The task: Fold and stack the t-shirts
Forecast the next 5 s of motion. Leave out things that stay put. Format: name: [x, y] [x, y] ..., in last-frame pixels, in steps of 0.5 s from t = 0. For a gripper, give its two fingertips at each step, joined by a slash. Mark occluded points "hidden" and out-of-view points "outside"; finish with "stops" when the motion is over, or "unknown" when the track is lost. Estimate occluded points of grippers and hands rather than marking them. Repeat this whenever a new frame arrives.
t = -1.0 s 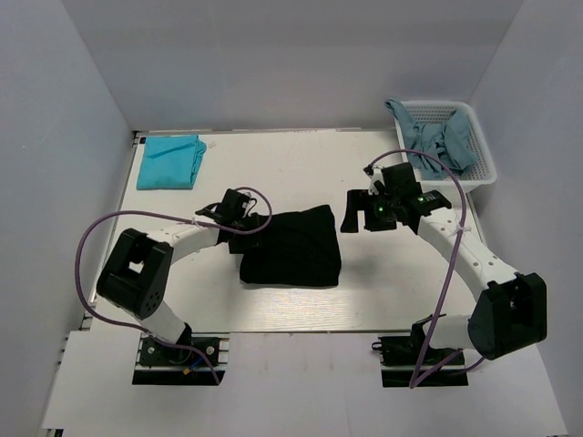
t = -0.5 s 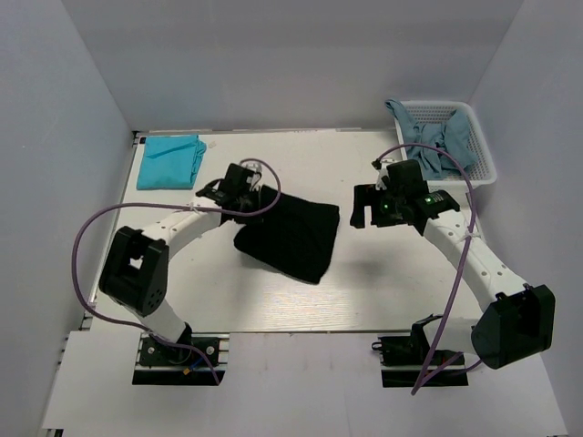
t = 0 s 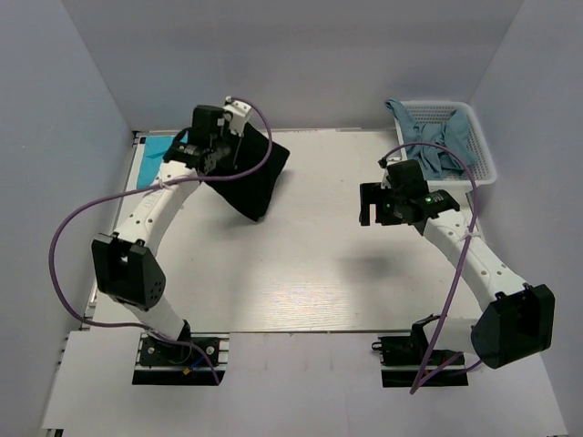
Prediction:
black folded t-shirt: [245, 170] [206, 151] [183, 148] [175, 154] [175, 156] [175, 156] [175, 156] [175, 156] [173, 158] stops
robot's left gripper: [233, 154]/[234, 154] [188, 130]/[189, 131] [161, 128]/[162, 128] [129, 143]/[155, 142] [120, 145]/[145, 136] [122, 163]/[139, 145] [128, 174]/[141, 156] [134, 184]/[138, 164] [131, 166]/[131, 164] [124, 173]/[129, 158] [126, 164]/[126, 164]
robot's right gripper: [361, 218]/[390, 217] [358, 220]/[386, 219] [350, 215]/[378, 214] [343, 208]/[369, 209] [341, 209]/[367, 209] [338, 210]/[363, 211] [336, 213]/[362, 214] [335, 211]/[360, 213] stops

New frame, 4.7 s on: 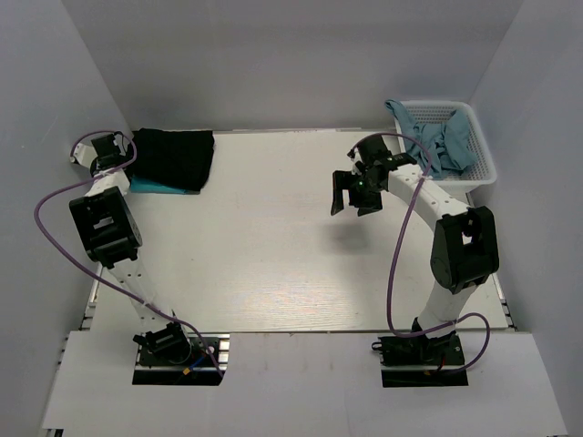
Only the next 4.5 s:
turquoise folded t-shirt: [165, 166] [164, 167] [161, 171] [161, 174] [161, 177] [162, 178] [162, 171] [161, 163] stops
robot's left gripper: [125, 169]/[126, 166] [125, 162]/[125, 162] [128, 171]/[128, 171] [138, 202]/[138, 202] [125, 209]/[133, 183] [134, 181]/[146, 157] [144, 186]/[158, 165] [143, 171]/[158, 152] [143, 150]/[166, 132] [145, 222]/[173, 206]
robot's right gripper: [333, 213]/[357, 214] [331, 213]/[355, 214] [329, 213]/[353, 214] [329, 214]/[353, 216] [329, 212]/[353, 213] [327, 210]/[351, 211] [327, 210]/[350, 211] [326, 208]/[349, 209] [329, 192]/[353, 192] [349, 218]/[374, 218]

